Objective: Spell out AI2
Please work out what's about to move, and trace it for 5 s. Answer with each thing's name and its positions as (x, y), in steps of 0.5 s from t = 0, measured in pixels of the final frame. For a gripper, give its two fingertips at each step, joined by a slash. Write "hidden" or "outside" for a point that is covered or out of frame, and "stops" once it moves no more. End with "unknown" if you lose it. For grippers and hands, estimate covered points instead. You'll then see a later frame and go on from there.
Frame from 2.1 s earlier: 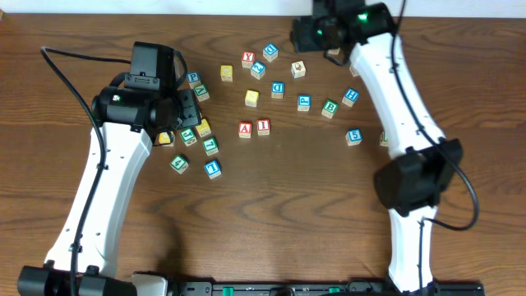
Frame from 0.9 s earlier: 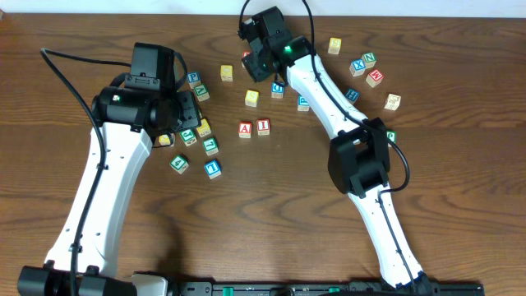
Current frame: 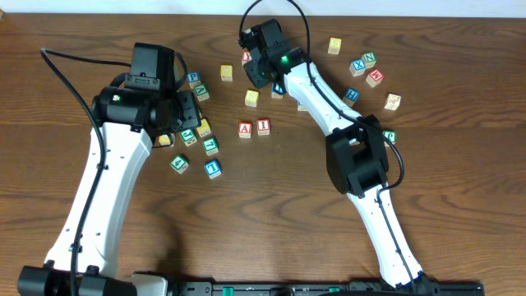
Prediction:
robot's right gripper: (251, 72)/(264, 64) (251, 72)/(263, 64) (253, 69)/(263, 64) (255, 70)/(264, 66) (253, 65)/(266, 59) (251, 63)/(265, 56) (252, 67)/(265, 61) (253, 70)/(264, 65) (255, 69)/(262, 66) (255, 67)/(262, 64) (258, 57)/(265, 54)

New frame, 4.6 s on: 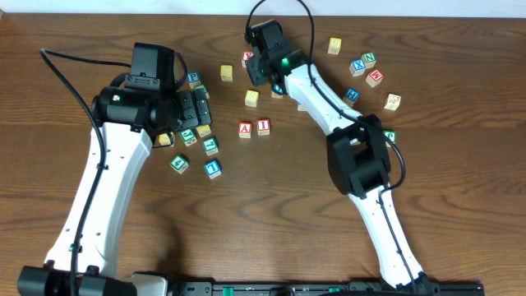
blue number 2 block: hidden hidden hidden (293, 106) (291, 117) (288, 121) (285, 126) stops
robot's left gripper: (163, 118)/(204, 110) (163, 118)/(204, 110) (163, 118)/(204, 110) (163, 118)/(204, 110) (163, 118)/(204, 110) (163, 118)/(204, 110) (163, 118)/(204, 110) (163, 118)/(204, 110) (167, 118)/(204, 110) (191, 119)/(193, 119) (205, 115)/(206, 115)
robot's right gripper: (256, 64)/(262, 62) (261, 56)/(267, 53) (283, 87)/(290, 85) (290, 107)/(297, 105) (281, 121)/(288, 119) (278, 125)/(286, 123) (279, 127)/(288, 125) (281, 103)/(295, 100) (290, 112)/(303, 110) (294, 122)/(299, 121) (297, 122)/(300, 121)

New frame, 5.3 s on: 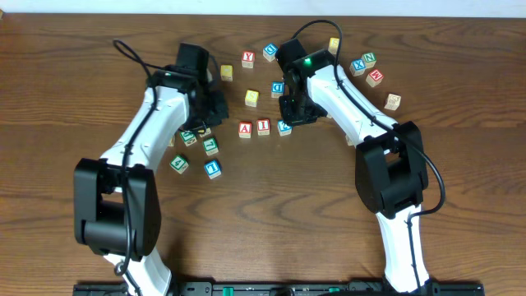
red letter A block: (245, 130) (245, 130) (245, 130) (248, 130) (250, 130) (252, 130) (254, 129) stops
robot's left gripper: (219, 119)/(220, 118) (226, 124)/(227, 124) (231, 127)/(232, 127) (237, 129)/(238, 129) (241, 129)/(242, 129) (248, 129)/(249, 129) stops
robot's right gripper: (297, 122)/(300, 121) (296, 122)/(301, 121) (300, 122)/(300, 122) (298, 126)/(298, 126) (293, 126)/(293, 126) (290, 125)/(291, 125) (288, 127)/(289, 127) (288, 130)/(289, 130) (288, 129)/(289, 129) (288, 129)/(289, 129) (295, 132)/(295, 132)

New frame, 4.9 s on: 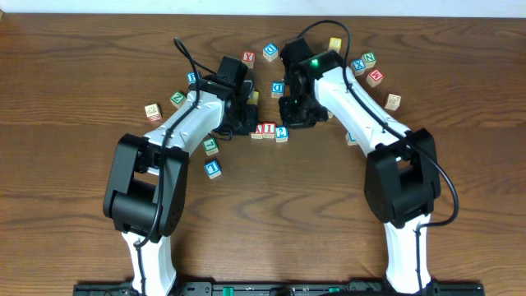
robot's right gripper: (293, 127)/(294, 127) (288, 145)/(288, 145) (284, 148)/(284, 148) (281, 144)/(281, 144) (279, 139)/(279, 139) (282, 137)/(282, 137) (295, 117)/(295, 117) (295, 129)/(295, 129) (287, 130)/(288, 130) stops

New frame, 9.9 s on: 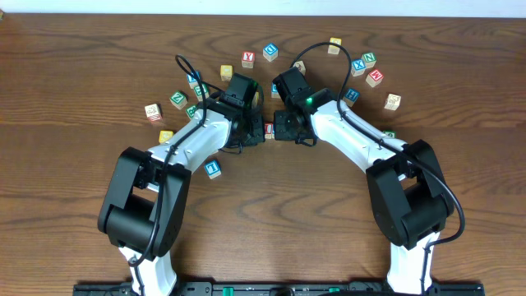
robot's left gripper: (255, 136)/(256, 136) (255, 136)/(256, 136) (250, 135)/(252, 135) (235, 119)/(237, 119) (234, 120)/(235, 120) (234, 120)/(235, 120) (234, 121)/(235, 121) (219, 119)/(220, 119) (158, 122)/(161, 122) (128, 132)/(171, 124) (128, 132)/(171, 124)
robot's right gripper: (287, 131)/(287, 131) (287, 131)/(287, 131) (287, 131)/(287, 131) (287, 129)/(287, 129) (285, 127)/(286, 127) (285, 128)/(286, 128) (284, 126)/(285, 126) (297, 112)/(302, 113) (326, 99)/(343, 100) (332, 96)/(378, 97) (343, 97)/(391, 98)

